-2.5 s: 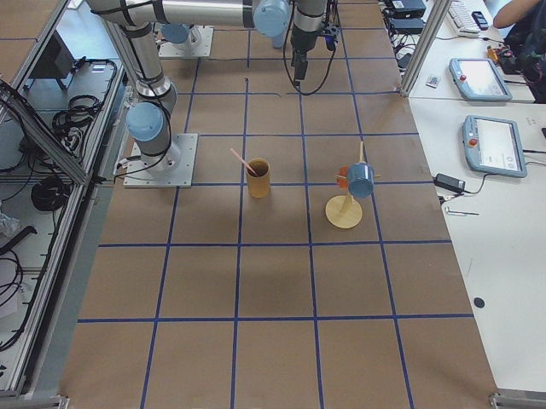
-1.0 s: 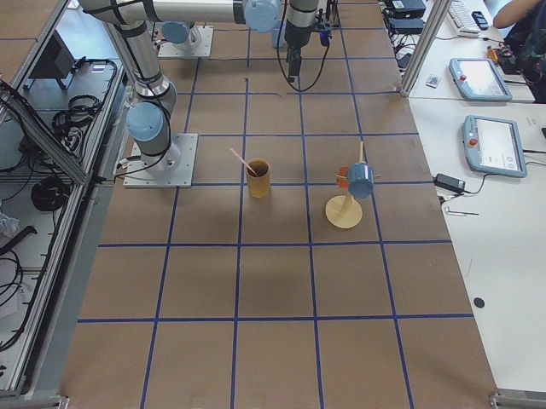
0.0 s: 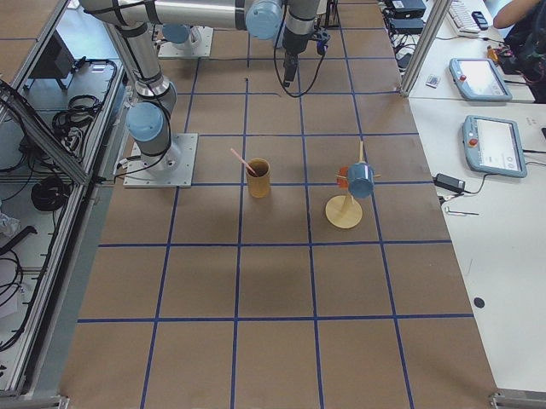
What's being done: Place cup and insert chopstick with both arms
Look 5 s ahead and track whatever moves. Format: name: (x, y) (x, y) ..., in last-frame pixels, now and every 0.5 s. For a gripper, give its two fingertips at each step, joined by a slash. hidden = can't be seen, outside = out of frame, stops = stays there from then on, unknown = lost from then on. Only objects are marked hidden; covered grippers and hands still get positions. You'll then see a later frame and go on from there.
light blue cup: (278, 37) hidden hidden hidden hidden hidden hidden (293, 53) (298, 65) (304, 75) (306, 84)
robot's left gripper: outside outside/(275, 2) outside/(276, 9) (277, 8)/(277, 17) (276, 17)/(276, 26) (275, 26)/(275, 29) (285, 25)/(285, 26) (291, 41)/(292, 42) (296, 57)/(296, 57) (302, 69)/(303, 70) (303, 76)/(304, 77)
robot's right gripper: (286, 70)/(285, 87) (283, 70)/(281, 87) (277, 70)/(274, 87) (274, 77)/(268, 94) (270, 92)/(261, 110) (260, 116)/(249, 133) (248, 137)/(237, 153) (243, 144)/(234, 158) (244, 149)/(235, 161) (240, 153)/(233, 162) (238, 154)/(233, 161)

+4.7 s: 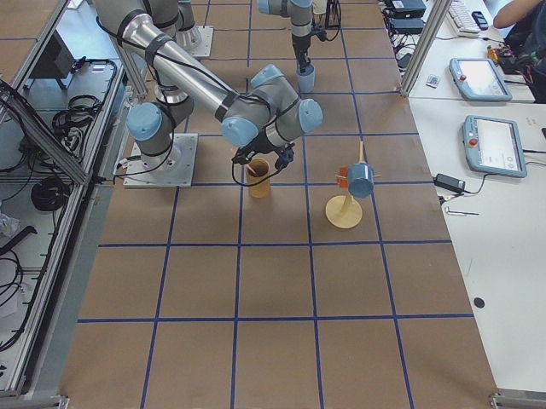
pink chopstick: (247, 166) (248, 166) (249, 167) (251, 168) (251, 154) (252, 135) (271, 103) (285, 81) hidden hidden hidden
robot's left gripper: (303, 72)/(303, 73) (304, 76)/(304, 77) (309, 56)/(314, 65) (307, 17)/(312, 29) outside/(307, 7) outside/(307, 3) outside stops
robot's right gripper: (239, 154)/(233, 161) (237, 154)/(233, 160) (236, 155)/(234, 158) (237, 150)/(236, 152) (237, 134)/(236, 136) (235, 105)/(234, 107) (251, 72)/(249, 73) (283, 44)/(281, 45) (314, 30)/(312, 31) (325, 25)/(323, 26) (320, 27)/(318, 27)

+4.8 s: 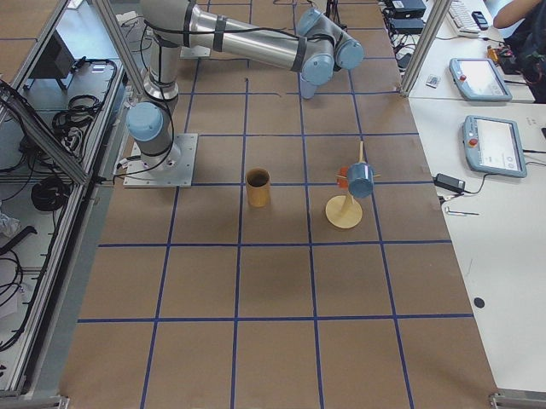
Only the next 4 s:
robot's right gripper: (323, 27)/(321, 28) (317, 27)/(315, 27) (314, 31)/(312, 31) (320, 32)/(307, 33) (320, 39)/(302, 44) (319, 57)/(301, 70) (309, 71)/(300, 88) (297, 72)/(292, 88) (293, 63)/(291, 79)

